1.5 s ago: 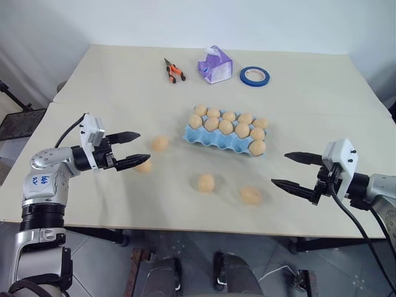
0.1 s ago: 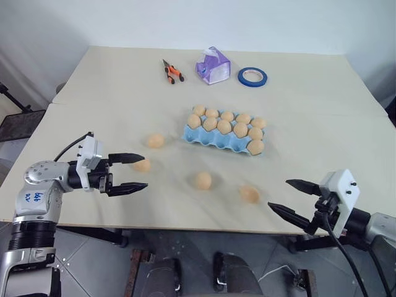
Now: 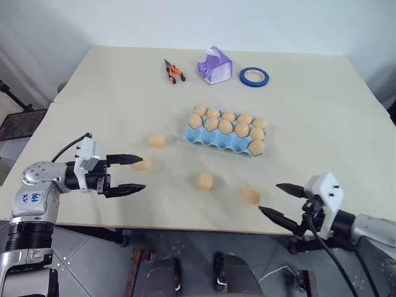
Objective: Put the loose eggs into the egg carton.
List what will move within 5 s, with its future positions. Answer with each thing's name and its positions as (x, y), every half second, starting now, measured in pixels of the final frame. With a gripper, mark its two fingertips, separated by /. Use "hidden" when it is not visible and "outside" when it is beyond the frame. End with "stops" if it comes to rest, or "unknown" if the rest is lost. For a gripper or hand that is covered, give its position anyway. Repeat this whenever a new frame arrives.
brown egg: (251, 196) (252, 186) (252, 176) (239, 129) (233, 142) stops
brown egg: (205, 181) (204, 181) (203, 181) (200, 181) (200, 181) (202, 181) (201, 181) (200, 182) (200, 181) (201, 179) (220, 123)
left gripper: (143, 159)/(146, 186) (137, 158)/(142, 185) (131, 157)/(137, 184) (132, 153)/(140, 180) (134, 152)/(142, 179) (133, 150)/(142, 177) (118, 151)/(129, 177) (116, 146)/(127, 172) (118, 153)/(128, 179) (118, 153)/(129, 179) (119, 151)/(131, 177)
right gripper: (276, 185)/(258, 207) (266, 177)/(249, 193) (256, 168)/(240, 179) (246, 124)/(231, 131) (242, 121)/(221, 134) (247, 128)/(227, 147) (273, 165)/(261, 189) (231, 161)/(218, 186) (204, 163)/(191, 185) (200, 170)/(192, 184) (224, 114)/(209, 126)

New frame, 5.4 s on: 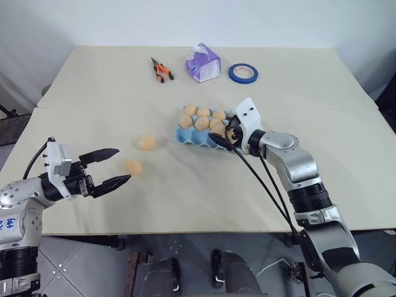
brown egg: (230, 142) (233, 143) (235, 143) (238, 144) stops
brown egg: (218, 132) (217, 140) (220, 140) (223, 140) stops
brown egg: (133, 167) (135, 166) (138, 166) (142, 165) (152, 162) (177, 155) (210, 168) (219, 195) (193, 210) (181, 202) (193, 194)
brown egg: (147, 143) (149, 142) (152, 142) (155, 141) (156, 138) (155, 129) (169, 125) (180, 125) (178, 125) stops
left gripper: (119, 150)/(132, 176) (120, 148)/(132, 173) (120, 148)/(136, 170) (119, 148)/(139, 167) (126, 152)/(143, 164) (140, 160)/(145, 163) (151, 150)/(158, 157) (154, 146)/(170, 165) (150, 148)/(166, 166) (135, 150)/(153, 166) (118, 151)/(138, 167)
right gripper: (224, 120)/(208, 134) (236, 115)/(218, 135) (249, 128)/(234, 150) (262, 141)/(249, 164) (267, 146)/(255, 170) (267, 146)/(254, 170) (266, 151)/(253, 174) (254, 170)/(242, 193) (229, 189)/(221, 211) (223, 193)/(219, 205) (230, 177)/(221, 192)

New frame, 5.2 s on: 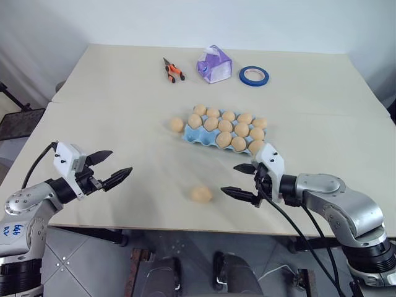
brown egg: (201, 194) (193, 205) (198, 196) (192, 197) (187, 199) (198, 178) (216, 124) (198, 126) (199, 130) (200, 135) (202, 137)
brown egg: (177, 125) (179, 124) (178, 125) (177, 125) (174, 125) (173, 125) (171, 126) (166, 126) (168, 125) (170, 125) (172, 125)
left gripper: (113, 152)/(133, 168) (118, 150)/(137, 167) (116, 161)/(132, 179) (113, 157)/(130, 176) (113, 153)/(131, 172) (115, 150)/(133, 169) (129, 146)/(142, 166) (137, 146)/(148, 169) (123, 141)/(138, 160) (109, 135)/(129, 152) (117, 128)/(138, 143)
right gripper: (233, 168)/(220, 189) (225, 181)/(214, 205) (199, 188)/(190, 220) (185, 186)/(174, 216) (180, 183)/(170, 207) (190, 171)/(184, 182) (215, 118)/(205, 126) (194, 118)/(184, 126) (218, 123)/(205, 137) (242, 127)/(227, 147) (264, 136)/(246, 157)

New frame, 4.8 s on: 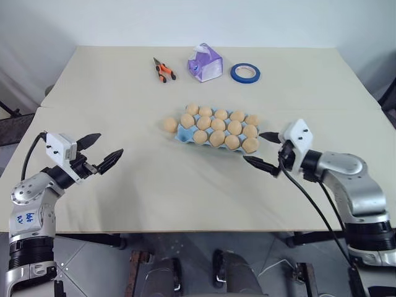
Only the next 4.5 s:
brown egg: (232, 142) (237, 142) (241, 142) (241, 142) stops
brown egg: (217, 139) (223, 139) (226, 138) (225, 138) stops
brown egg: (200, 137) (205, 136) stops
brown egg: (170, 125) (175, 124) (179, 124) (177, 122) (176, 121) (173, 122) (188, 113) (192, 128) (191, 130) (191, 131)
left gripper: (101, 134)/(124, 149) (139, 120)/(158, 134) (165, 113)/(182, 127) (167, 114)/(184, 126) (168, 114)/(186, 126) (168, 116)/(183, 122) (183, 106)/(196, 116) (191, 114)/(202, 127) (174, 111)/(184, 129) (156, 134)/(163, 156)
right gripper: (259, 134)/(243, 156) (271, 138)/(252, 159) (281, 142)/(259, 162) (285, 141)/(262, 160) (290, 141)/(265, 159) (294, 139)/(269, 157) (298, 137)/(272, 155) (298, 137)/(272, 154) (289, 137)/(266, 156) (271, 142)/(255, 165)

